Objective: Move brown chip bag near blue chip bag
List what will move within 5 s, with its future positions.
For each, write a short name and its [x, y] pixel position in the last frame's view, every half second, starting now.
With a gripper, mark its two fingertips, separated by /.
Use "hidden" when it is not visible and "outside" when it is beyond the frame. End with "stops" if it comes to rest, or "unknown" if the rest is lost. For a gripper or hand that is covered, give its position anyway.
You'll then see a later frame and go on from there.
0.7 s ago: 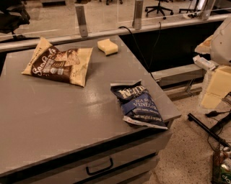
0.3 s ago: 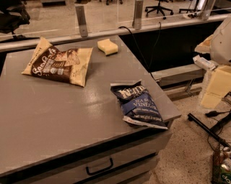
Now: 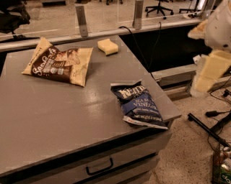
brown chip bag: [60, 65] [60, 65] [60, 65] [60, 65] [60, 65] [60, 65] [60, 65] [60, 65] [58, 64] [57, 63] [58, 56]
robot gripper: [195, 94]/[189, 35] [159, 61]/[158, 9] [123, 51]/[120, 1] [99, 54]/[93, 3] [97, 56]/[93, 9] [95, 59]/[94, 15] [91, 65]/[92, 26] [84, 67]/[82, 36] [79, 68]/[77, 47] [78, 66]/[76, 55] [80, 56]/[78, 49]

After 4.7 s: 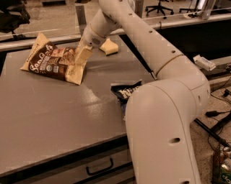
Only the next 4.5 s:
brown chip bag: [57, 62] [58, 53] [59, 45] [63, 40] [71, 44] [76, 50] [77, 59] [78, 74] [79, 92] [79, 101]
robot gripper: [78, 64]/[77, 57] [81, 52]/[79, 45] [84, 40]/[82, 34] [89, 31]/[87, 25] [99, 28]/[97, 21] [106, 29]/[104, 21] [108, 36]/[106, 28] [110, 48]/[107, 40] [108, 63]/[102, 51] [108, 71]/[97, 54]

